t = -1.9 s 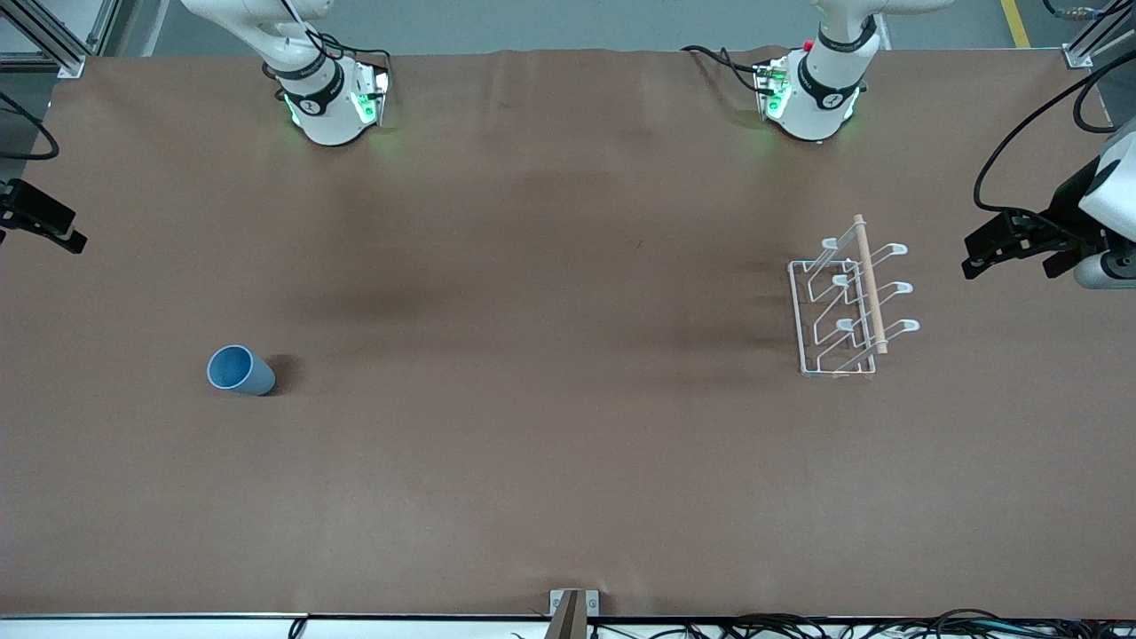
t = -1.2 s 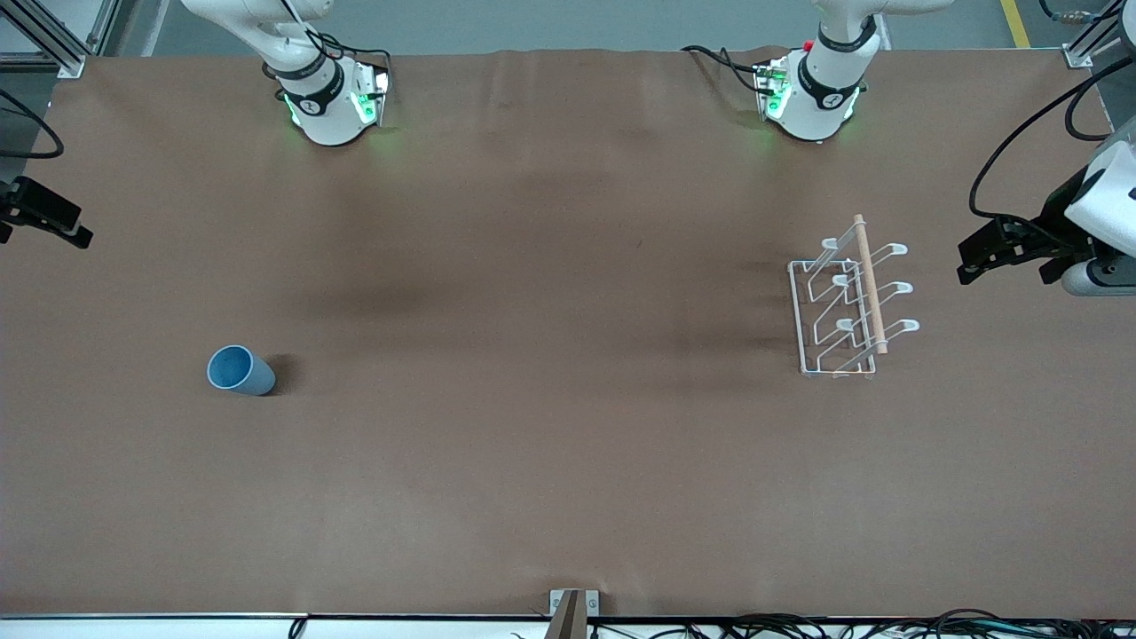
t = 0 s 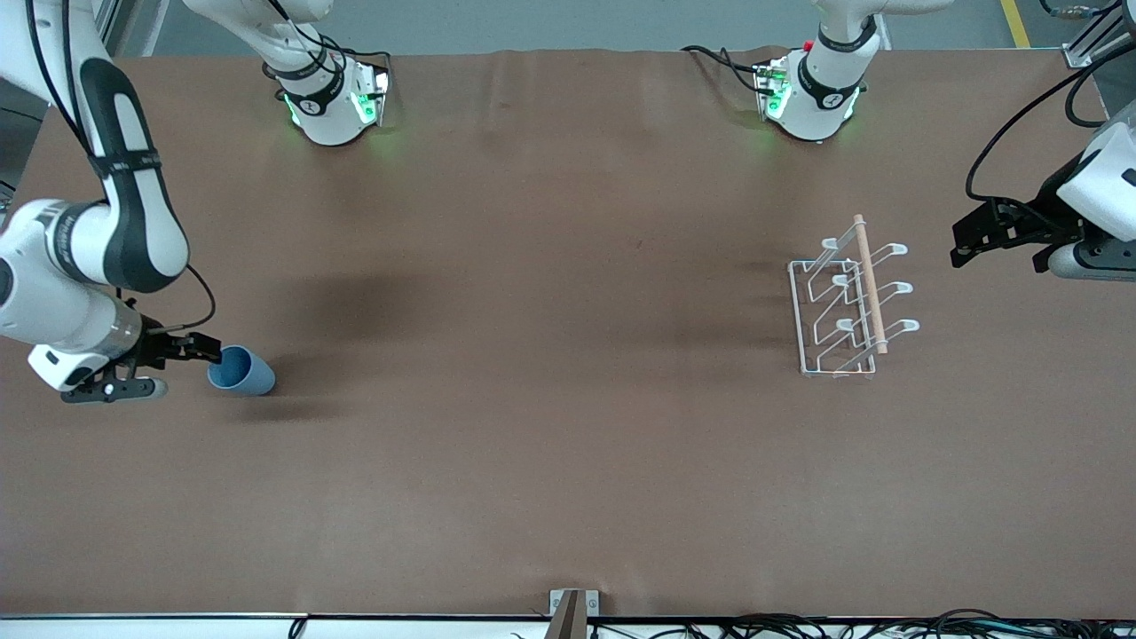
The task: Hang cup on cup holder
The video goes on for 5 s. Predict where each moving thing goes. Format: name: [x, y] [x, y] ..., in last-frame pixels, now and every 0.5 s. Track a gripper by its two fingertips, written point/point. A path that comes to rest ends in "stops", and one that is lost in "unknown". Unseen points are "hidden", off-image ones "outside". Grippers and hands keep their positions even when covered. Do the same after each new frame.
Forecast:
blue cup: [241, 371] [241, 371] [242, 367] [243, 364] [292, 335] [366, 298] [471, 251] [536, 236] [573, 227] stops
robot's left gripper: [958, 261]/[1034, 266] [953, 261]/[1029, 266] [950, 262]/[1026, 267] [950, 262]/[1026, 267] [949, 262]/[1025, 267] [943, 260]/[1020, 266] [834, 208]/[903, 239] [697, 139]/[747, 188] [623, 163]/[662, 216] [585, 183]/[614, 240] [553, 203]/[572, 254]
robot's right gripper: [161, 362]/[213, 357] [185, 374]/[234, 369] [215, 372]/[233, 370] [226, 367]/[229, 367] [205, 357]/[207, 357] [358, 304]/[360, 304] [470, 249]/[471, 249] [562, 229]/[563, 229] [570, 227]/[571, 227] stops

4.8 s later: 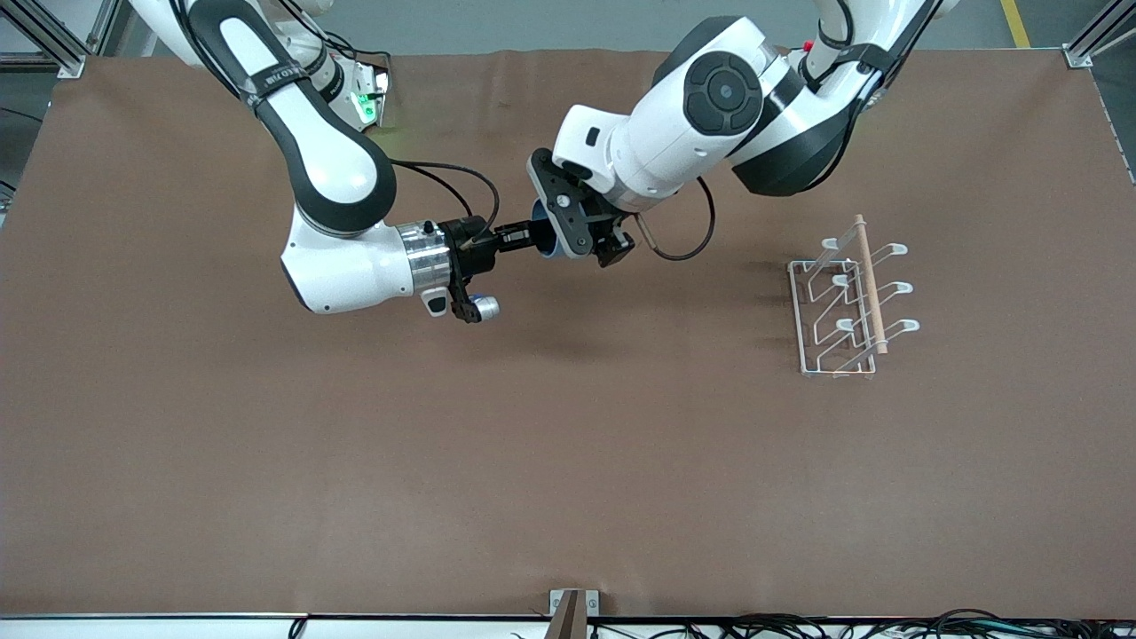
blue cup: [575, 227] hidden hidden hidden [811, 263] [851, 285] [869, 311] [855, 320] [841, 329] [832, 335] [831, 334]
robot's left gripper: [558, 194]/[583, 250] [554, 205]/[569, 255] [576, 213]/[587, 262] [696, 228]/[702, 275] [803, 248]/[804, 296] [884, 267]/[888, 314] [876, 296]/[878, 340] [866, 295]/[870, 337] [864, 291]/[882, 338] [873, 295]/[928, 324] [909, 282]/[988, 292]
robot's right gripper: [572, 222]/[573, 222] [571, 224]/[572, 224] [543, 220]/[564, 220] [374, 288]/[414, 293] [182, 325]/[237, 336] [64, 283]/[129, 292] [15, 251]/[88, 260] [28, 246]/[101, 253] [14, 232]/[89, 240] stops

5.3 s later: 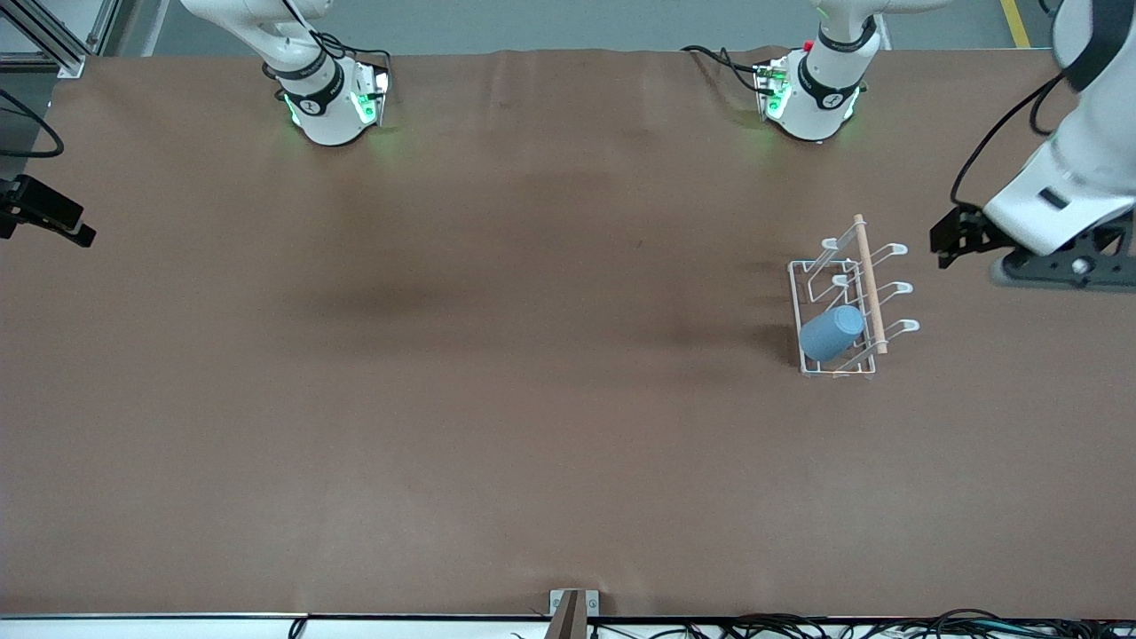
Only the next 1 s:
robot's left gripper: [947, 261]/[1029, 264] [1002, 206]/[1086, 204] [1001, 225]/[1081, 220]

